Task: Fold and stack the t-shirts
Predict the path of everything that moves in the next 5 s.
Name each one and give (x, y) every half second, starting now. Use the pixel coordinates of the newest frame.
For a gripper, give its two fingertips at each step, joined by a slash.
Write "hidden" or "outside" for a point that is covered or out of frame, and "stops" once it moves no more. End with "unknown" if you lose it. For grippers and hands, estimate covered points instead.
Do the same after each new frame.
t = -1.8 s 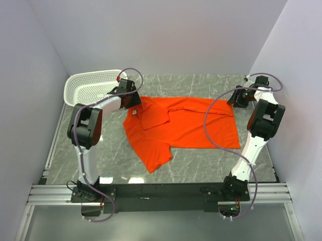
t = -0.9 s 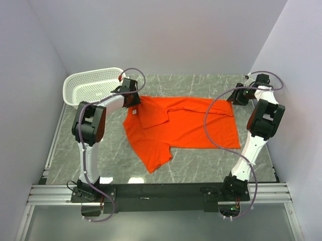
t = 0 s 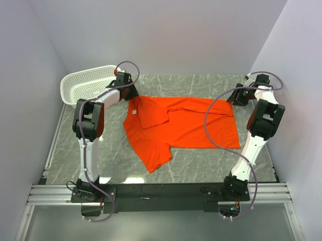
orange t-shirt: (177, 126) (177, 126) (177, 126) (178, 124) (179, 122) stops
robot's left gripper: (133, 97)/(138, 95) (136, 98)/(136, 98) (136, 98)/(136, 98) (134, 93)/(134, 93) (132, 92)/(136, 90) (126, 93)/(133, 89) (131, 148)/(138, 141) (149, 168)/(154, 163) (157, 163)/(158, 162) (150, 158)/(150, 158) (151, 156)/(151, 156)
robot's right gripper: (227, 101)/(232, 104) (228, 101)/(232, 103) (226, 104)/(229, 105) (232, 97)/(232, 97) (232, 99)/(236, 101) (231, 109)/(238, 108) (215, 155)/(217, 143) (206, 140)/(214, 126) (206, 138)/(216, 126) (221, 140)/(230, 128) (238, 147)/(240, 139)

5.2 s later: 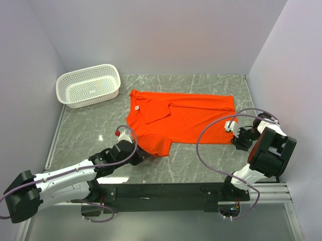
orange t-shirt: (179, 120) (179, 120) (179, 118) (179, 117) (179, 116) (179, 116) (180, 115) stops
robot's left gripper: (151, 155)/(151, 155) (150, 153)/(150, 153) (148, 143)/(148, 143) (146, 139)/(146, 139) (143, 136)/(143, 136) (146, 134)/(146, 134) (145, 128)/(145, 128) (149, 115)/(149, 115) (148, 112)/(148, 112) (145, 111)/(145, 111) (144, 112)/(144, 112)
robot's right gripper: (236, 148)/(238, 140) (237, 142)/(237, 142) (236, 135)/(236, 135) (235, 128)/(235, 128) (236, 122)/(236, 122) (232, 119)/(232, 119) (231, 117)/(231, 117) (232, 117)/(232, 117) (233, 123)/(233, 123) (237, 131)/(237, 131) (238, 136)/(238, 136)

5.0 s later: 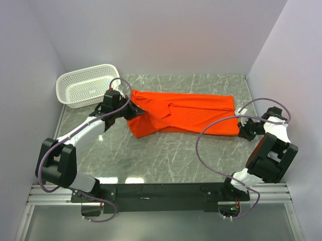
robot's left gripper: (144, 112)/(144, 112) (146, 108)/(146, 108) (147, 106)/(147, 106) (149, 101)/(149, 101) (149, 100)/(149, 100) (150, 98)/(150, 98) (152, 97)/(152, 97) stops
robot's right gripper: (238, 135)/(238, 135) (237, 133)/(237, 133) (235, 126)/(235, 126) (235, 124)/(235, 124) (234, 121)/(234, 121) stops

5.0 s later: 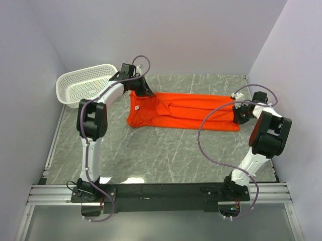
robot's left gripper: (154, 95)/(154, 95) (155, 93)/(155, 93) (157, 93)/(157, 93) (158, 93)/(158, 93) (156, 83)/(159, 81) (123, 73)/(134, 69) (114, 129)/(122, 122) (116, 137)/(123, 129) stops
robot's right gripper: (234, 122)/(234, 122) (234, 122)/(234, 122) (234, 122)/(234, 122) (234, 122)/(234, 122) (233, 120)/(236, 119) (227, 108)/(233, 105) (167, 116)/(170, 110) (162, 113)/(166, 108) (160, 114)/(162, 110) (160, 115)/(161, 113) (167, 107)/(167, 107)

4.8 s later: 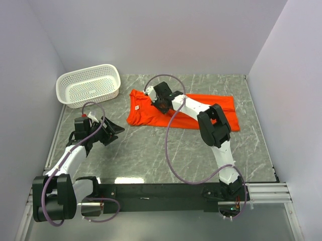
orange t-shirt: (182, 110) (182, 110) (182, 110) (181, 110) (179, 110) (178, 110) (178, 110) (179, 113) (180, 119) (182, 124) (183, 126)
robot's left gripper: (117, 137)/(124, 129) (118, 137)/(124, 129) (130, 138)/(136, 131) (132, 122)/(135, 118) (125, 118)/(128, 115) (118, 109)/(126, 103) (107, 122)/(116, 115) (113, 130)/(120, 123) (120, 136)/(126, 128) (125, 136)/(131, 129) (125, 136)/(131, 128)
robot's right gripper: (163, 110)/(163, 110) (180, 101)/(185, 98) (175, 116)/(179, 110) (180, 124)/(183, 117) (183, 125)/(186, 119) (195, 139)/(196, 130) (203, 136)/(205, 129) (205, 131)/(205, 131) (202, 149)/(202, 149) (185, 117)/(189, 111) (169, 103)/(176, 102)

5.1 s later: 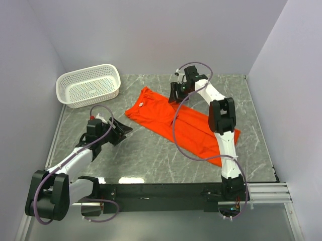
orange t-shirt: (183, 126) (183, 126) (183, 126) (183, 126) (183, 126) (183, 126) (185, 125) (196, 119) (201, 116) stops
robot's left gripper: (126, 136)/(132, 129) (126, 137)/(132, 129) (126, 137)/(132, 129) (127, 137)/(133, 129) (127, 137)/(133, 129) (128, 136)/(133, 129) (128, 136)/(134, 129) (129, 138)/(135, 131) (156, 138)/(163, 133) (195, 147)/(200, 142) (198, 144)/(199, 143)
robot's right gripper: (169, 103)/(176, 103) (171, 102)/(178, 102) (172, 102)/(178, 102) (175, 105)/(175, 105) (174, 101)/(180, 101) (175, 104)/(180, 103) (178, 105)/(178, 105) (191, 97)/(191, 97) (206, 102)/(214, 102) (207, 113)/(214, 110) (210, 114)/(217, 111)

